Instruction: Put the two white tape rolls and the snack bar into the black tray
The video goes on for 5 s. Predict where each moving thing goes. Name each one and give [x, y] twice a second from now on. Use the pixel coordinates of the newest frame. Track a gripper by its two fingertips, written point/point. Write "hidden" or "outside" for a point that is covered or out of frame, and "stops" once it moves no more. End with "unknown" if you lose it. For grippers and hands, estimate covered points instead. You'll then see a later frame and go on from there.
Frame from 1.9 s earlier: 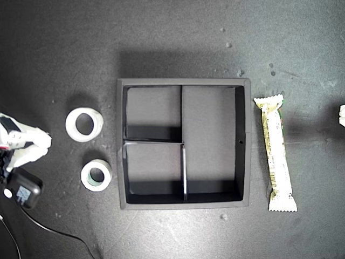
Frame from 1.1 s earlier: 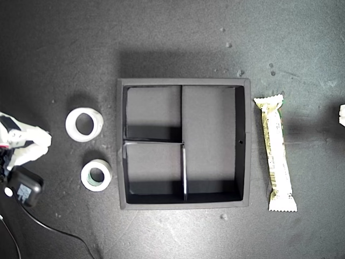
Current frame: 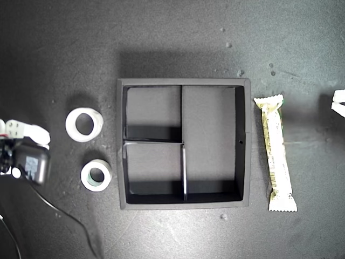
large white tape roll: [84, 125] [84, 125] [84, 125] [84, 125] [84, 125] [83, 123] [80, 118] [76, 116] [80, 117] [93, 128] [124, 124]
wrapped snack bar: [276, 153] [276, 153] [276, 153] [276, 153] [276, 153] [276, 153] [276, 153] [277, 153] [281, 152] [273, 159] [245, 186]
robot's left gripper: [41, 144]/[41, 144] [59, 161]/[59, 161] [79, 166]/[80, 164] [83, 151]/[85, 148] [70, 146]/[74, 139] [78, 145]/[83, 135] [72, 134]/[76, 123] [73, 126]/[74, 124] [76, 130]/[76, 128] [89, 142]/[90, 141] [116, 138]/[117, 136]
robot's right gripper: [332, 106]/[332, 105] [322, 89]/[322, 89] [332, 89]/[332, 89] [338, 142]/[338, 142] [339, 149]/[339, 149] [279, 182]/[263, 177] [289, 188]/[272, 184] [294, 170]/[279, 165] [284, 155]/[269, 148] [275, 163]/[271, 162] [249, 198]/[246, 198]

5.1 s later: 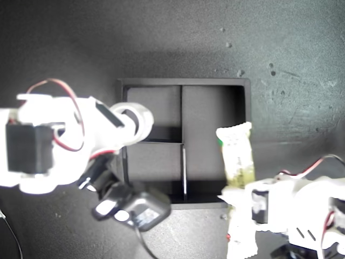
large white tape roll: [130, 124] [150, 109] [153, 108] hidden [149, 123] stops
small white tape roll: hidden [96, 175] [96, 175] hidden [96, 175] [95, 174] [92, 170] [101, 183] [147, 183] [157, 182] [155, 181]
wrapped snack bar: [240, 192] [230, 187] [225, 169] [221, 150] stops
robot's left gripper: [125, 133]/[126, 132] [142, 121]/[143, 120] [136, 129]/[144, 119] [97, 157]/[105, 144] [82, 191]/[88, 180] [90, 195]/[95, 185] [90, 182]/[93, 176] [89, 187]/[90, 185] [147, 198]/[148, 196] [148, 187]/[151, 183] [124, 207]/[140, 185]
robot's right gripper: [232, 195]/[229, 195] [223, 189]/[220, 189] [241, 182]/[219, 182] [276, 181]/[257, 180] [289, 157]/[275, 149] [290, 156]/[276, 146] [290, 156]/[277, 148] [332, 146]/[331, 143] outside [341, 152]/[341, 151] [343, 148]/[343, 148]

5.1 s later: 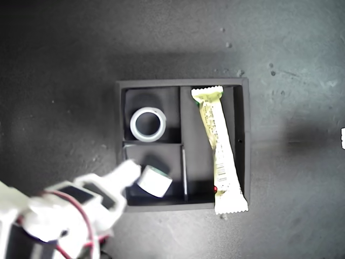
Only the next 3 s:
robot's left gripper: [110, 203]/[127, 179] [36, 140]/[36, 139] [41, 132]/[41, 132] stops
robot's right gripper: [343, 147]/[343, 146] [330, 133]/[330, 133] [324, 122]/[324, 122] [337, 118]/[337, 116] [340, 118]/[340, 118] stops

